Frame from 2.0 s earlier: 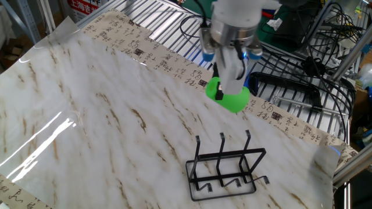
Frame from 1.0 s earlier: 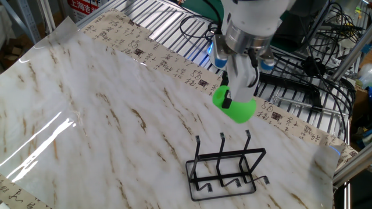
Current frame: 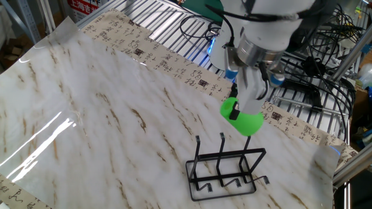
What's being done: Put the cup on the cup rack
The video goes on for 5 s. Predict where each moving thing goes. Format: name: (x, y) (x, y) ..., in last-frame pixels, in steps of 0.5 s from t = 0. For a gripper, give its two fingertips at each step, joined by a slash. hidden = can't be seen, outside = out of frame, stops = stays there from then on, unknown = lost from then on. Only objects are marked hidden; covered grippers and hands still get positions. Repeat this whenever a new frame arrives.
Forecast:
green plastic cup: (242, 117) (243, 120) (243, 121) (242, 122) (244, 122) (245, 123) (245, 124) stops
gripper: (232, 104)/(233, 118) (232, 106)/(233, 120) (232, 107)/(233, 120) (232, 108)/(234, 122) (234, 109)/(236, 123) (235, 108)/(238, 122) (236, 110)/(239, 123) stops

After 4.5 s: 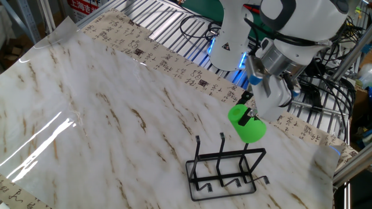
green plastic cup: (248, 124) (248, 124) (249, 124) (250, 125) (250, 127) (251, 129) (251, 131) (251, 130) (249, 133) (248, 135) (246, 138)
gripper: (239, 110)/(241, 123) (238, 110)/(241, 123) (240, 111)/(243, 123) (241, 112)/(245, 125) (242, 115)/(246, 127) (243, 117)/(247, 129) (243, 117)/(246, 130) (243, 117)/(246, 129) (243, 117)/(246, 130) (243, 117)/(246, 130) (241, 114)/(247, 135)

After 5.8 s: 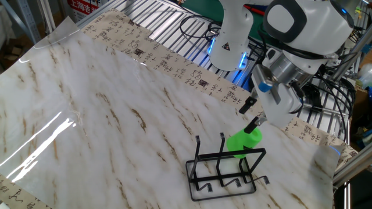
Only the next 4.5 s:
gripper: (241, 114)/(247, 134) (241, 114)/(247, 134) (243, 119)/(247, 131) (246, 125)/(246, 125) (244, 122)/(244, 122) (239, 117)/(239, 117) (230, 114)/(230, 114) (220, 112)/(220, 112) (215, 111)/(215, 111) (214, 111)/(214, 111)

